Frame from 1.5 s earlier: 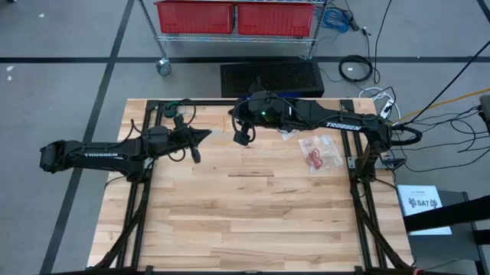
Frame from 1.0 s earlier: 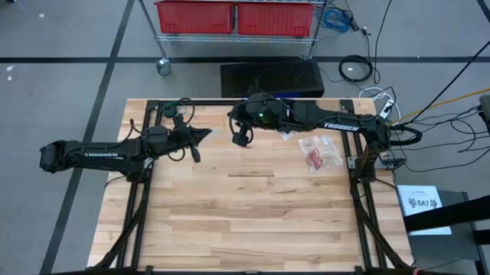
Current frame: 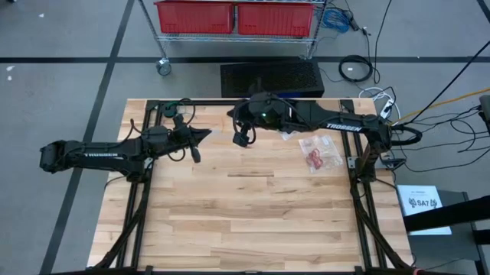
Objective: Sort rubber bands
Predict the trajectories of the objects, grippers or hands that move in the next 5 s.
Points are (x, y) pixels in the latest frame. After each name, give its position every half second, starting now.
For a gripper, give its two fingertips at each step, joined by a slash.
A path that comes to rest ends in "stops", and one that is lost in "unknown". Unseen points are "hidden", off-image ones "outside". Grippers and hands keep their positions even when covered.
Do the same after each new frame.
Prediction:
robot's right gripper: (228, 114)/(228, 114) (228, 115)/(228, 115) (227, 123)/(227, 123) (233, 115)/(233, 115) (234, 114)/(234, 114) (224, 131)/(224, 131) (225, 130)/(225, 130) (223, 135)/(223, 135) (220, 133)/(220, 133) (219, 133)/(220, 125) (227, 126)/(228, 116)

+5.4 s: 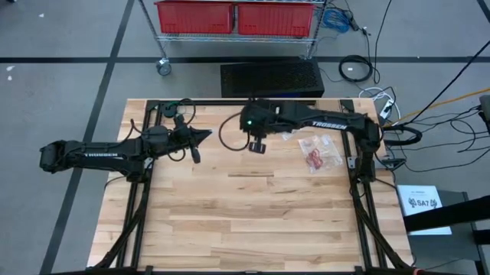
clear plastic bag of tan rubber bands: (219, 141) (221, 142) (222, 143) (224, 145) (224, 147) (225, 149) (235, 162) (238, 173) (236, 176) (235, 175) (235, 173)
robot's left gripper: (212, 131)/(212, 131) (212, 132)/(212, 132) (217, 133)/(217, 133) (219, 137)/(219, 137) (219, 138)/(219, 138) (218, 139)/(218, 139) (226, 165)/(226, 166) (233, 165)/(233, 172) (227, 158)/(228, 161) (223, 160)/(223, 160) (225, 153)/(225, 153)
robot's right gripper: (252, 128)/(252, 127) (237, 140)/(237, 140) (231, 138)/(231, 138) (230, 133)/(230, 133) (240, 136)/(240, 136) (256, 144)/(256, 144) (261, 158)/(261, 158) (260, 167)/(261, 165) (260, 176)/(260, 175) (258, 179)/(258, 179) (257, 158)/(257, 158)

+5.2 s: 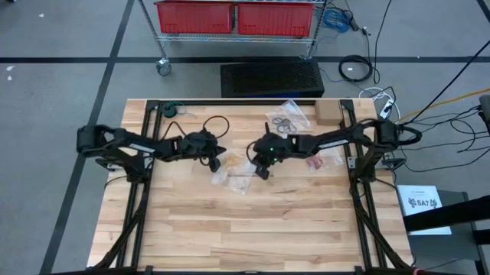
clear plastic bag of tan rubber bands: (234, 173) (235, 182) (235, 188) (235, 188) (235, 188) (235, 188) (236, 186) (240, 181) stops
robot's left gripper: (225, 150)/(225, 150) (224, 163)/(224, 163) (226, 167)/(226, 167) (229, 154)/(229, 155) (229, 155)/(229, 155) (228, 154)/(228, 154) (227, 152)/(227, 152) (230, 155)/(230, 155) (229, 153)/(229, 153) (228, 158)/(228, 158) (229, 157)/(229, 159)
robot's right gripper: (252, 162)/(252, 162) (255, 171)/(255, 171) (258, 164)/(258, 164) (255, 188)/(255, 188) (258, 195)/(258, 195) (262, 178)/(262, 178) (253, 179)/(253, 179) (258, 168)/(258, 168) (256, 168)/(256, 168) (261, 197)/(261, 197) (268, 186)/(268, 186)

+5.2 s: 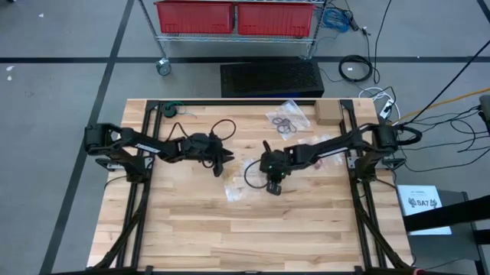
robot's left gripper: (233, 154)/(234, 158) (237, 153)/(239, 158) (243, 158)/(245, 162) (246, 163)/(247, 167) (246, 166)/(246, 166) (241, 158)/(241, 158) (243, 152)/(243, 152) (244, 158)/(244, 158) (245, 157)/(245, 157) stops
robot's right gripper: (268, 180)/(268, 180) (262, 176)/(262, 176) (258, 172)/(258, 172) (255, 171)/(255, 171) (253, 167)/(253, 167) (253, 154)/(253, 154) (254, 155)/(254, 155) (249, 157)/(251, 153) (251, 161)/(253, 156) (251, 156)/(252, 154) (251, 155)/(251, 155)

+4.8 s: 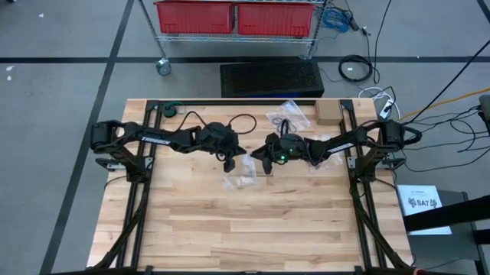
clear plastic bag of tan rubber bands: (239, 173) (239, 174) (239, 175) (239, 176) (238, 175) (238, 169) (240, 162) (244, 157) stops
robot's left gripper: (245, 153)/(245, 153) (245, 155)/(246, 158) (245, 154)/(245, 160) (244, 157)/(245, 162) (247, 159)/(247, 160) (249, 152)/(249, 153) (250, 143)/(250, 143) (248, 136)/(248, 136) (246, 138)/(246, 138) (246, 141)/(246, 141) (249, 144)/(249, 144)
robot's right gripper: (251, 154)/(251, 154) (251, 156)/(251, 156) (251, 157)/(251, 157) (250, 158)/(250, 158) (250, 160)/(250, 159) (250, 160)/(250, 160) (251, 166)/(251, 166) (253, 172)/(253, 172) (264, 166)/(264, 166) (270, 157)/(270, 157) (263, 162)/(263, 156)

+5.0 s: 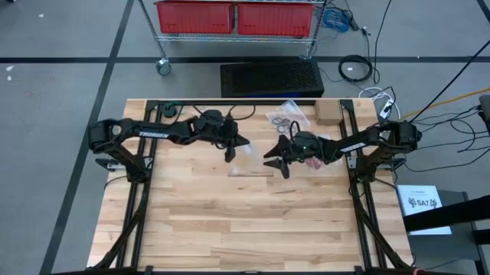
robot's left gripper: (248, 143)/(248, 143) (248, 145)/(248, 145) (248, 147)/(248, 147) (247, 147)/(247, 147) (248, 146)/(248, 146) (248, 146)/(248, 147) (246, 143)/(246, 143) (245, 142)/(245, 142) (242, 139)/(242, 140) (236, 125)/(237, 129) (232, 128)/(234, 132)
robot's right gripper: (263, 163)/(264, 157) (264, 160)/(264, 153) (261, 158)/(261, 152) (265, 155)/(265, 148) (260, 156)/(259, 150) (259, 156)/(259, 154) (260, 159)/(260, 159) (263, 164)/(263, 163) (264, 166)/(265, 162) (266, 161)/(266, 156) (272, 150)/(272, 146)

